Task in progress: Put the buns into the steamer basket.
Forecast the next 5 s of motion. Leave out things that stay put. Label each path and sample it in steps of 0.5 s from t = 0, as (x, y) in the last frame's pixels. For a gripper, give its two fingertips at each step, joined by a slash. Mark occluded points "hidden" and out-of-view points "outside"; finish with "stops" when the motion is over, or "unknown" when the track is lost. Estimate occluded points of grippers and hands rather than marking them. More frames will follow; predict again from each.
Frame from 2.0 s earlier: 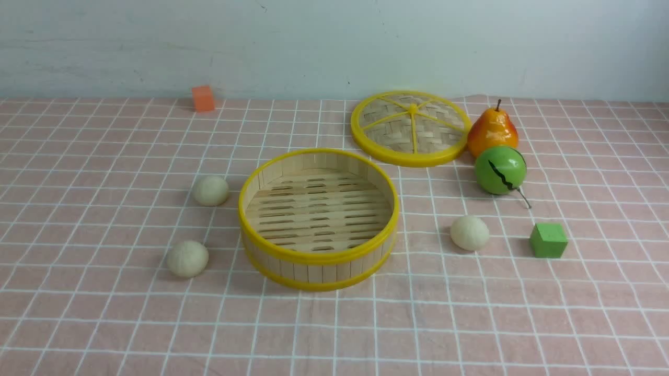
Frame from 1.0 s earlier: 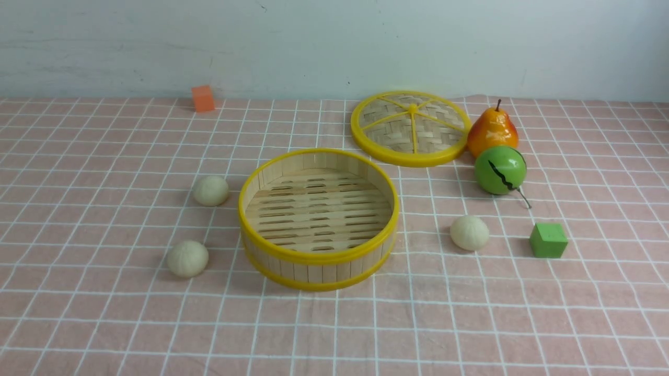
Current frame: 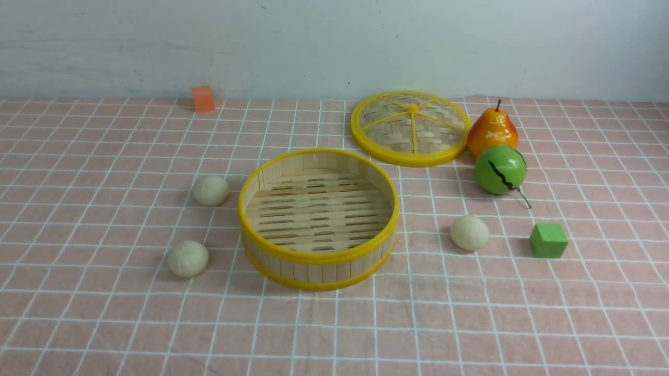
white bun: (187, 258) (187, 258) (187, 258) (187, 258) (200, 238) (256, 171) (271, 204) (275, 211) stops
white bun: (469, 232) (469, 232) (469, 232) (469, 232) (469, 232) (469, 232) (469, 232) (441, 209) (406, 181) (353, 183) (355, 187)
robot's left gripper: outside outside (67, 199)/(67, 199) (161, 237)/(181, 237) (193, 242)/(196, 243) (274, 165)/(274, 165) (272, 182)/(301, 189) (137, 128)/(158, 128) outside/(18, 339) (30, 342)/(48, 342) (58, 238)/(76, 234)
robot's right gripper: outside outside (618, 297)/(620, 297) (534, 281)/(535, 281) (517, 278)/(519, 278) (506, 286)/(509, 285) (479, 254)/(495, 252) (466, 218)/(494, 214) (459, 208)/(462, 207) (350, 192)/(353, 191) (337, 173)/(372, 162)

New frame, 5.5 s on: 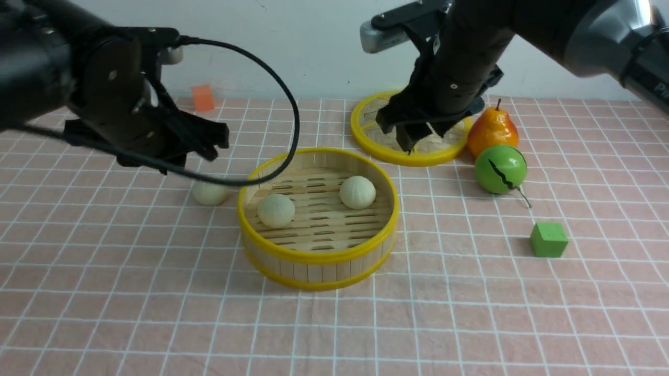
white bun: (210, 190) (210, 190) (212, 184) (240, 170) (315, 209) (316, 215) stops
robot's left gripper: (173, 156)/(189, 156) (198, 175)/(225, 172) (201, 175)/(225, 174) (258, 126)/(258, 126) (323, 201)/(334, 202) (292, 95)/(323, 96) outside (37, 258)/(38, 258) (65, 347)/(67, 348) outside outside
robot's right gripper: (401, 142)/(433, 129) (442, 235)/(472, 217) (432, 230)/(462, 213) (435, 233)/(464, 215) (438, 237)/(467, 219) (520, 177)/(556, 154) outside (625, 353)/(626, 353) outside/(619, 375) outside outside

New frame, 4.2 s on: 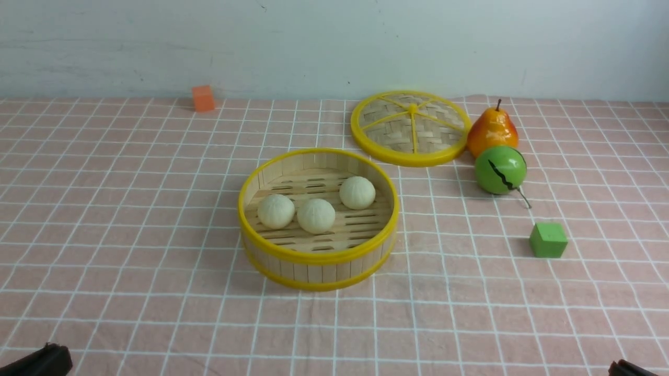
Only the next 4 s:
robot's left gripper: (57, 356)/(60, 357) outside stops

